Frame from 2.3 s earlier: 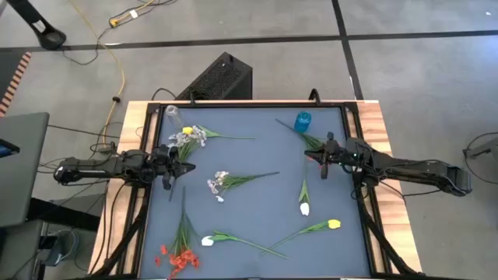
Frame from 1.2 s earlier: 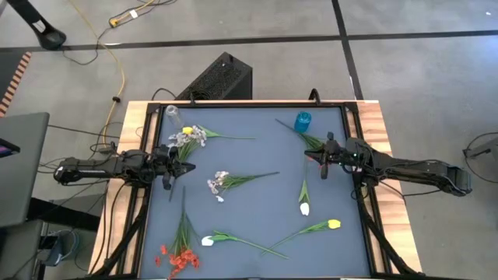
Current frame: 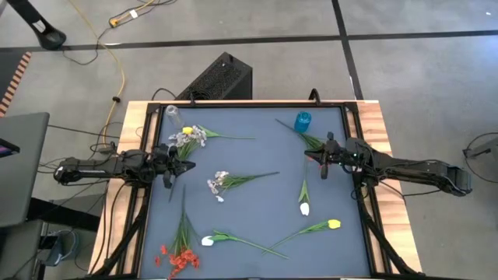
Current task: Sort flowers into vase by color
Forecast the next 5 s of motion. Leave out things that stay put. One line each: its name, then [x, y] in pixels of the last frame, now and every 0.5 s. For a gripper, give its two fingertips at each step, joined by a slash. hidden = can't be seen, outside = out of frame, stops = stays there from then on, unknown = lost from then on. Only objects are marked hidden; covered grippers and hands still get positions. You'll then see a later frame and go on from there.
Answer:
white blossom bunch: [186, 149] [186, 149] [186, 149] [186, 149] [186, 149] [186, 149] [186, 149] [186, 149] [187, 149] [203, 142] [203, 110]
robot's left gripper: [196, 165]/[196, 165] [195, 161]/[195, 161] [194, 160]/[194, 160] [199, 163]/[199, 163] [184, 135]/[184, 135] [177, 156]/[181, 158] [171, 162]/[177, 164] [173, 170]/[179, 173] [176, 174]/[181, 177] [190, 170]/[190, 170] [202, 128]/[202, 128]
robot's right gripper: [304, 153]/[305, 151] [304, 153]/[305, 151] [304, 153]/[305, 151] [311, 131]/[311, 131] [290, 142]/[290, 141] [276, 162]/[276, 161] [277, 163]/[276, 162] [277, 161]/[276, 160] stops

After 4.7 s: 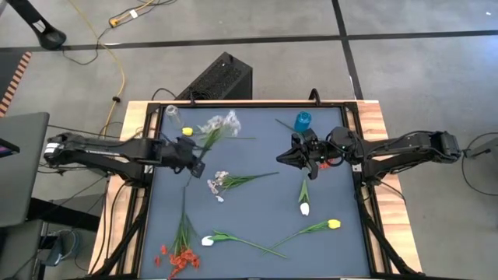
white blossom bunch: [212, 138] [197, 92] [183, 71] [169, 65] [174, 68] [175, 72] [182, 79] [190, 90] [192, 96] [193, 101] [193, 105]
robot's left gripper: [202, 159]/[202, 159] [192, 107]/[192, 107] [177, 87]/[177, 87] [171, 86]/[171, 86] [172, 88]/[172, 88] [173, 90]/[173, 90] [175, 97]/[175, 97] [172, 98]/[178, 102] [171, 104]/[178, 107] [165, 112]/[171, 112] [173, 120]/[179, 124]

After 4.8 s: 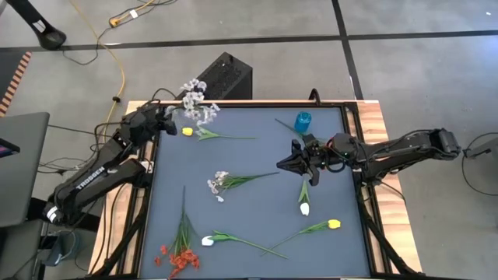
robot's left gripper: [166, 113]/[172, 114] [176, 118]/[182, 123] [190, 121]/[193, 124] [198, 117]/[198, 117] [192, 107]/[192, 107] [185, 100]/[185, 100] [181, 103]/[181, 103] [189, 117]/[192, 120] [205, 119]/[206, 120] [207, 112]/[207, 112] [204, 101]/[204, 101]

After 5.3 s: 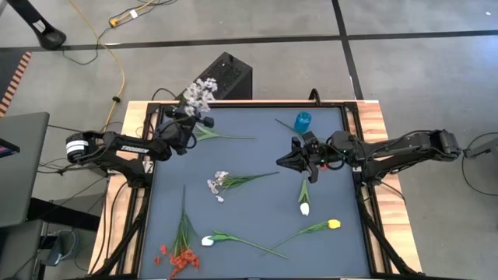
white blossom bunch: [195, 100] [169, 95] stops
white tulip: [304, 192] [304, 192] [304, 192] [304, 192] [304, 192] [304, 192] [298, 192] [288, 193] [268, 178] [240, 142] [234, 145]
robot's left gripper: [197, 97]/[197, 97] [179, 92]/[179, 92] [191, 100]/[191, 100] [209, 152]/[209, 152] [215, 197]/[215, 197] [228, 202]/[228, 204] [228, 194]/[229, 201] [227, 198]/[227, 206] [217, 180]/[217, 189] [223, 163]/[223, 172] [234, 166]/[234, 174]
robot's right gripper: [277, 163]/[276, 162] [277, 163]/[276, 162] [277, 163]/[276, 162] [278, 167]/[277, 166] [288, 195]/[288, 194] [307, 186]/[306, 184] [309, 179]/[304, 174] [304, 181]/[304, 180] [264, 180]/[264, 180] [237, 158]/[236, 158] [233, 160]/[233, 159]

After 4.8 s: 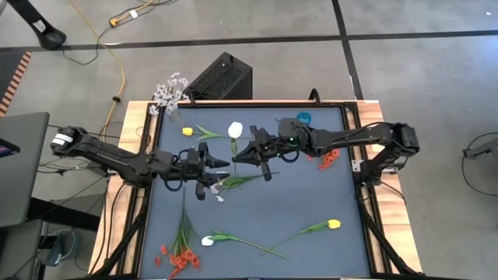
white tulip: [234, 145] [235, 147] [235, 148] [235, 148] [213, 130] [165, 97] [120, 69] [118, 55] [130, 51] [121, 66] [122, 80]
robot's left gripper: [230, 165]/[230, 174] [241, 164]/[241, 173] [241, 163]/[242, 172] [241, 169]/[241, 169] [236, 156]/[236, 156] [169, 94]/[169, 94] [140, 70]/[140, 70] [134, 61]/[134, 61] [141, 65]/[141, 65] [134, 79]/[134, 79] [142, 89]/[142, 89]
robot's right gripper: [233, 160]/[233, 160] [233, 162]/[233, 162] [234, 163]/[234, 163] [234, 164]/[234, 162] [236, 162]/[234, 151] [240, 164]/[237, 153] [242, 166]/[239, 155] [242, 168]/[239, 158] [245, 184]/[242, 174] [245, 184]/[243, 174] [249, 192]/[245, 181]

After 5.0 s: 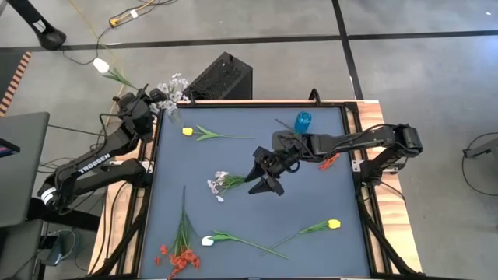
white blossom bunch: [170, 99] [175, 99] [182, 101] [178, 99] [177, 97] [177, 96] [177, 98] [179, 100] [181, 100] [173, 102] [175, 101]
white tulip: [122, 80] [130, 79] [136, 78] [143, 77] [152, 79] [159, 83] [160, 88] [163, 90] [167, 95] [160, 103] [162, 99]
robot's left gripper: [142, 89]/[142, 89] [148, 89]/[148, 89] [148, 89]/[148, 89] [154, 89]/[154, 89] [163, 92]/[163, 92] [167, 96]/[167, 96] [166, 98]/[166, 98] [168, 104]/[169, 104] [166, 105]/[171, 105] [158, 110]/[164, 109] [162, 111]/[167, 111]
robot's right gripper: [249, 192]/[245, 181] [250, 196]/[247, 185] [252, 198]/[249, 187] stops

